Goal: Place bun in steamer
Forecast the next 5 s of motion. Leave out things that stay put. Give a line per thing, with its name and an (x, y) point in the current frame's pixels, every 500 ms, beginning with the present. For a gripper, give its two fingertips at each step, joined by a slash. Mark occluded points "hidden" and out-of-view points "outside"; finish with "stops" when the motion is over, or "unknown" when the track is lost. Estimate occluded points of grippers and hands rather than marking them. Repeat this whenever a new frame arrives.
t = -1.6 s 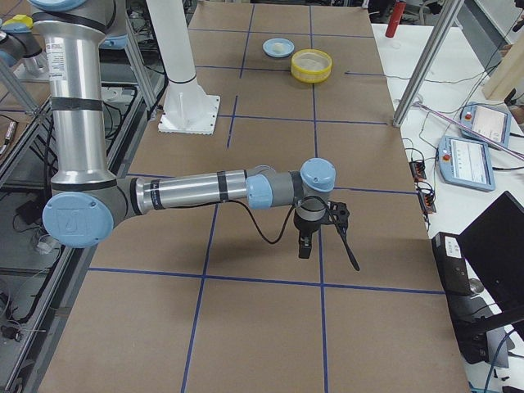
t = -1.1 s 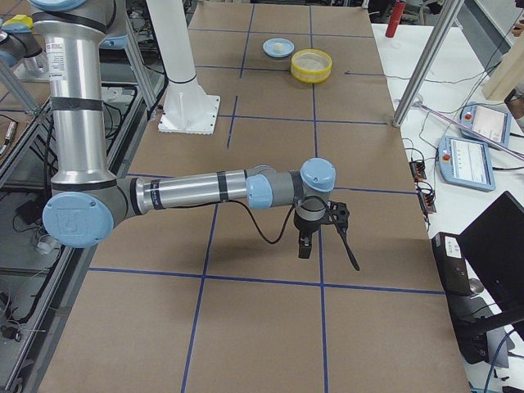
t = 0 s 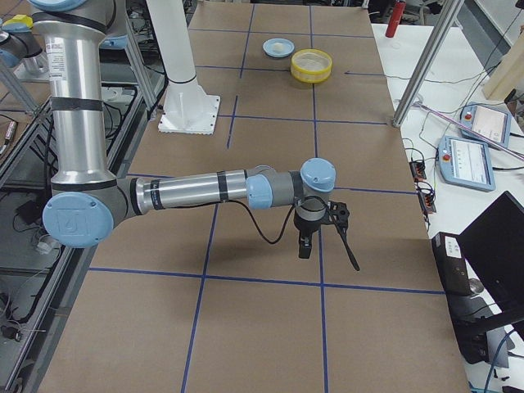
robot's left gripper: outside/(304, 8) (290, 20)/(290, 27) (282, 31)/(282, 38) (279, 38)/(279, 46) (280, 43)/(279, 51) (278, 45)/(276, 53) (277, 45)/(275, 53) (277, 48)/(275, 53) (276, 50)/(276, 53) (277, 50)/(276, 51) (277, 42)/(276, 44)

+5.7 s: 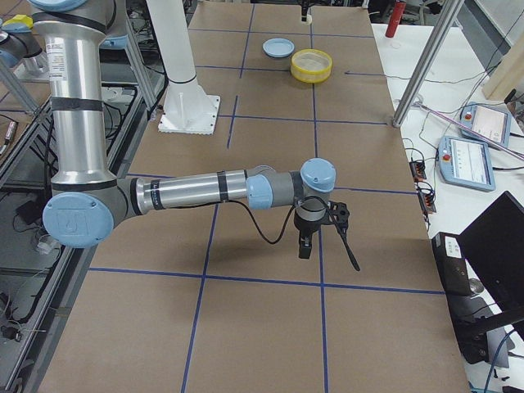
white bun: (306, 20) (311, 42) (314, 57) (311, 62) stops
robot's left gripper: (304, 23)/(303, 25) (314, 42)/(314, 44) (311, 62)/(311, 64) (309, 63)/(309, 66) (309, 62)/(309, 67) (310, 57)/(309, 67) (318, 38)/(317, 47) (326, 1)/(324, 10) outside outside outside

